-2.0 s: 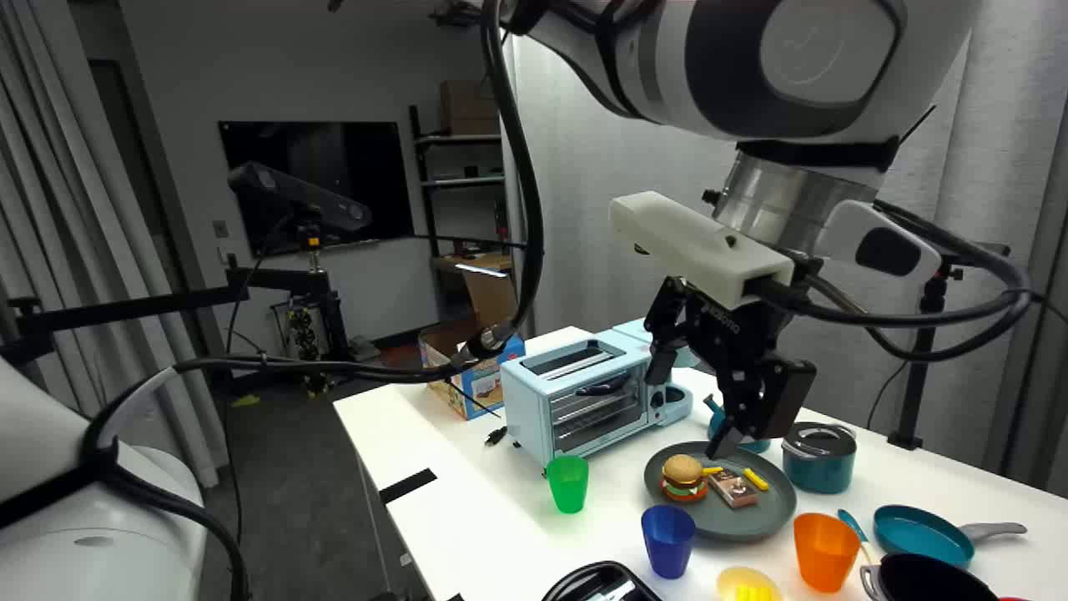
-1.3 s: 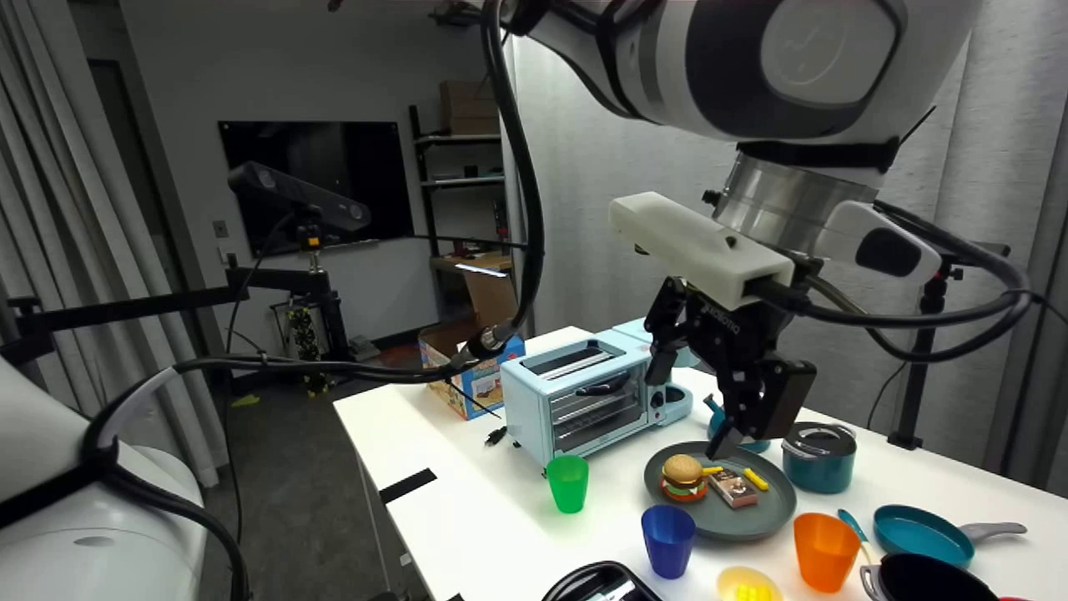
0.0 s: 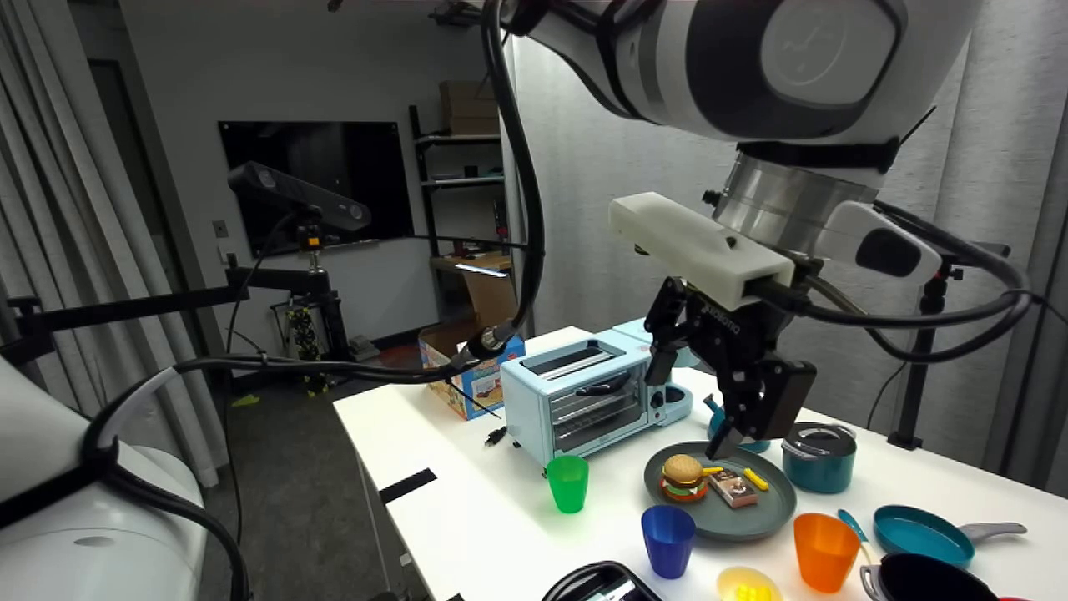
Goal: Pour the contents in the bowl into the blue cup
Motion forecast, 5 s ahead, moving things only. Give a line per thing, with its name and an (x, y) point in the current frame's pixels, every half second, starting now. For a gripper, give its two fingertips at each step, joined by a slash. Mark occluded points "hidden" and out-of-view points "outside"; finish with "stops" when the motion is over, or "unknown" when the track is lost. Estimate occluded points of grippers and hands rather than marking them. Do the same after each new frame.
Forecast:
gripper: (719, 458)/(659, 390) (719, 458)/(659, 390) (727, 459)/(666, 392) (761, 478)/(694, 412) (825, 512)/(737, 445) (841, 515)/(746, 449) (842, 532)/(749, 467) (875, 585)/(782, 517) outside/(781, 551) outside/(780, 593) outside

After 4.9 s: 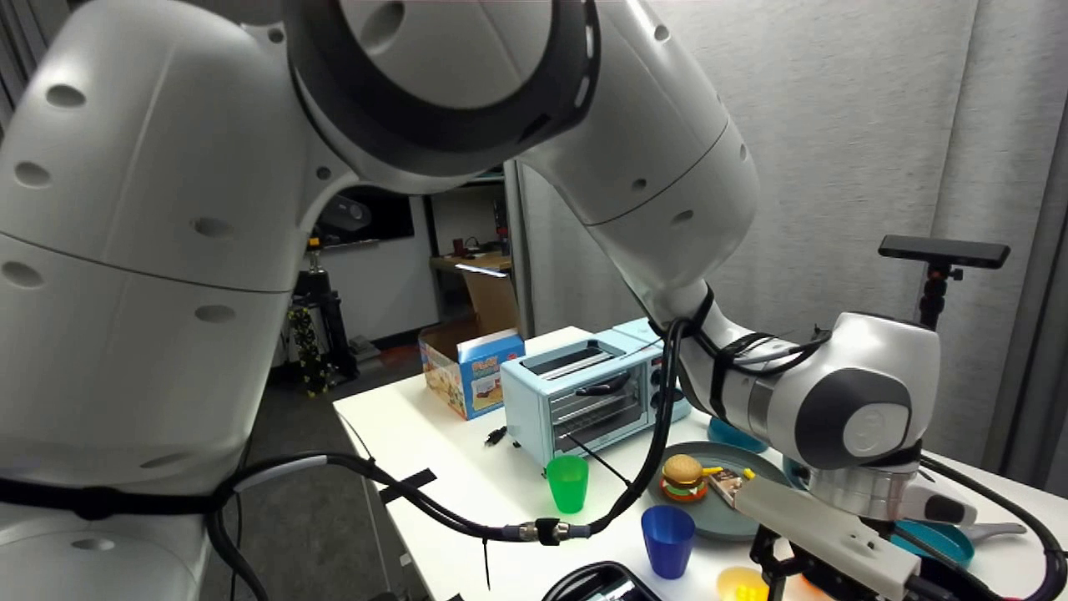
gripper: outside outside outside/(766, 593) outside/(773, 593) outside/(773, 594) outside/(774, 594) outside/(743, 590) outside outside outside outside

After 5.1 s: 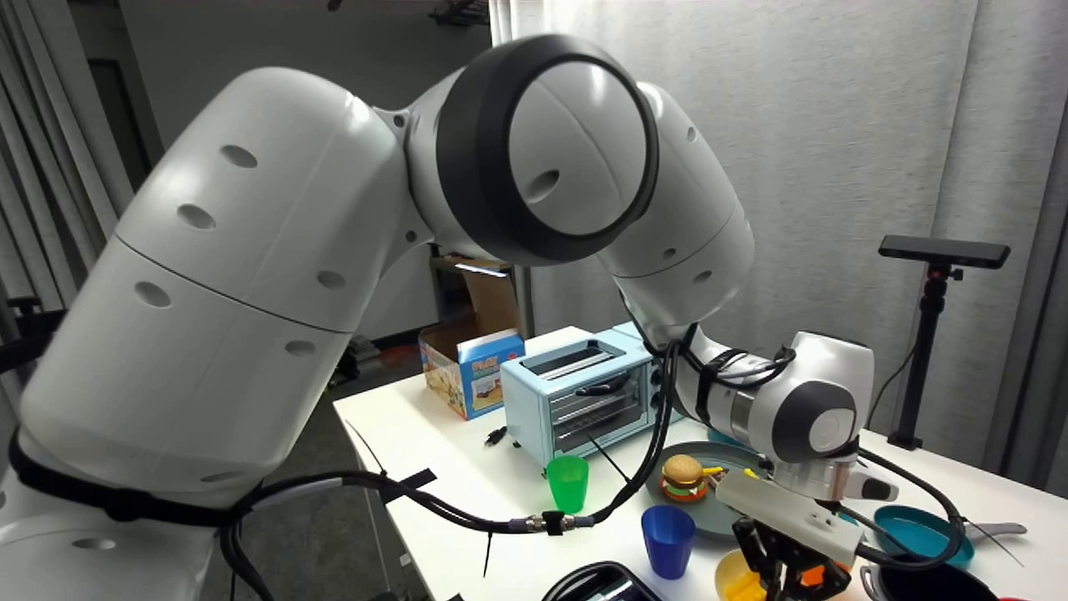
small cream bowl: (746, 578) (712, 540) (711, 519) (716, 504) (712, 487) (710, 483) (706, 485) (693, 480) (679, 475) (670, 478) (661, 486)
blue plastic cup: (667, 541) (652, 535) stops
yellow toy food pieces: (748, 588) (714, 550) (713, 528) (717, 513) (713, 497) (710, 492) (706, 494) (693, 489) (679, 483) (670, 486) (661, 494)
gripper: outside (735, 568)/(731, 565) (738, 547)/(734, 543) (740, 531)/(736, 528) (738, 509)/(734, 506) (733, 512)/(728, 509) (732, 511)/(728, 508) (718, 507)/(714, 504) (700, 496)/(696, 493) (690, 498)/(686, 496) (673, 510)/(669, 508)

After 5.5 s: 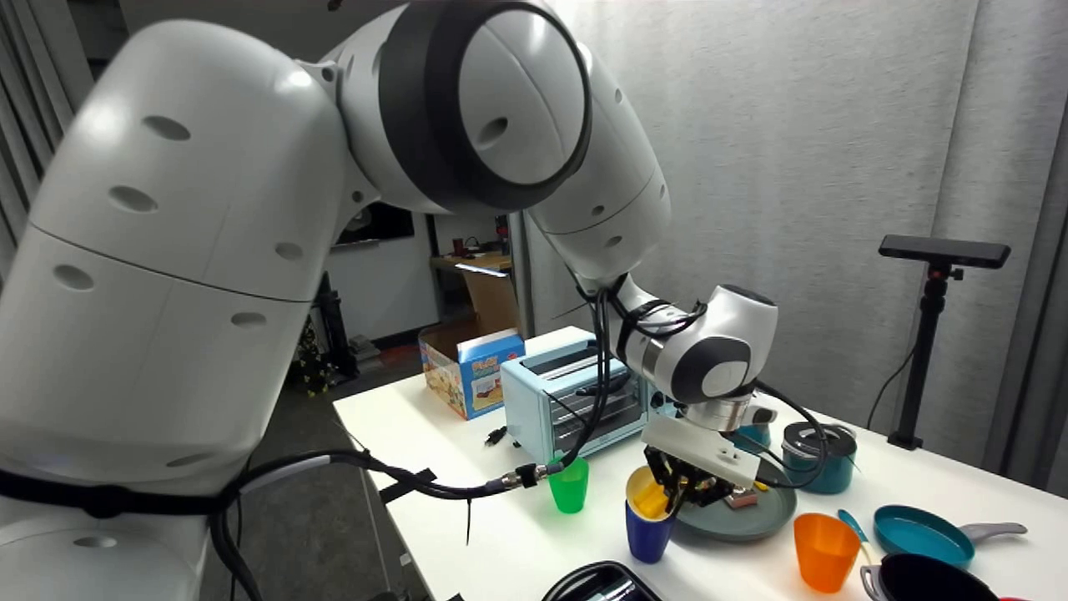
small cream bowl: (652, 494) (642, 488) (633, 482) (631, 478) (643, 475) (647, 474) (647, 471) (646, 469) (646, 467) (663, 463) (712, 474)
yellow toy food pieces: (652, 501) (642, 495) (633, 488) (631, 485) (643, 480) (647, 479) hidden hidden hidden hidden hidden
gripper: (676, 514)/(672, 511) (665, 505)/(661, 503) (654, 492)/(650, 490) (655, 489)/(651, 489) (667, 485)/(662, 484) (672, 483)/(667, 482) (671, 471)/(667, 471) (671, 469)/(667, 469) (667, 471)/(663, 471) (686, 463)/(682, 463) (745, 475)/(740, 474)

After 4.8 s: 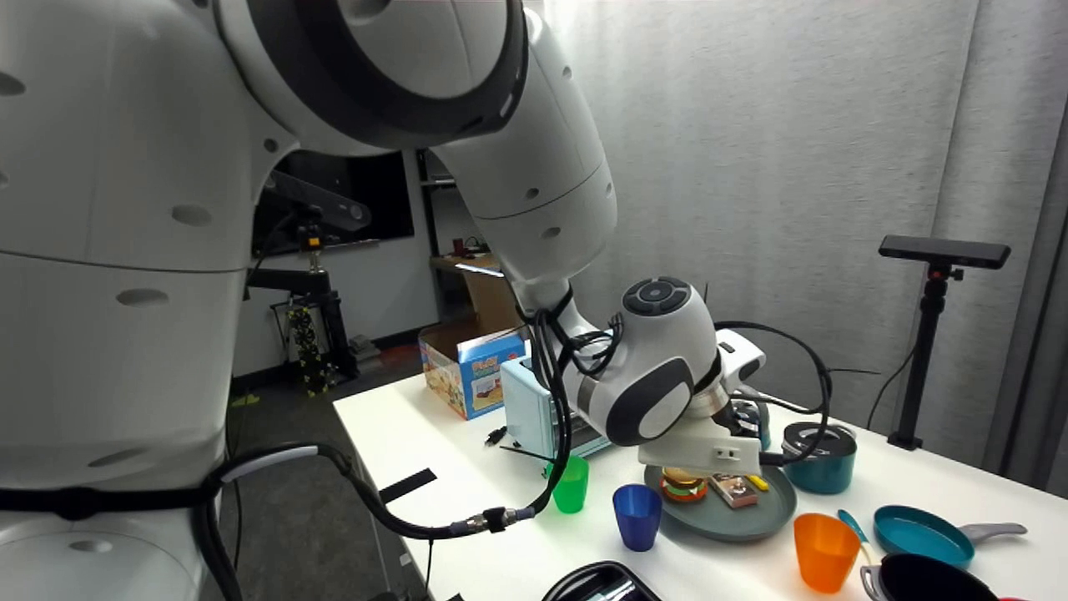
small cream bowl: (686, 457) (731, 498) (722, 531) (699, 549) (697, 549) (706, 546) (703, 552) (705, 560) (707, 568) (708, 575) (709, 579)
gripper: (723, 457)/(718, 456) (768, 516)/(763, 513) (747, 562)/(743, 558) (711, 585)/(708, 581) (709, 588)/(706, 583) (722, 582)/(719, 577) (711, 594)/(709, 589) outside/(705, 599) outside outside outside/(707, 579)

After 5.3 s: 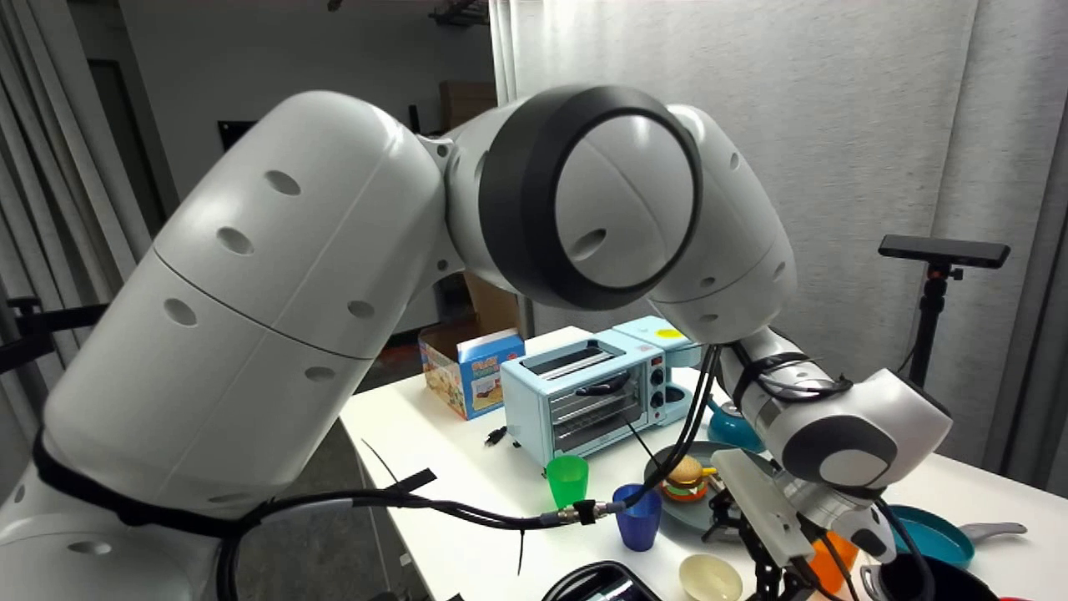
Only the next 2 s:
gripper: outside/(708, 550) (759, 534)/(713, 484) (707, 476)/(657, 443) (665, 458)/(614, 437) (661, 460)/(609, 443)

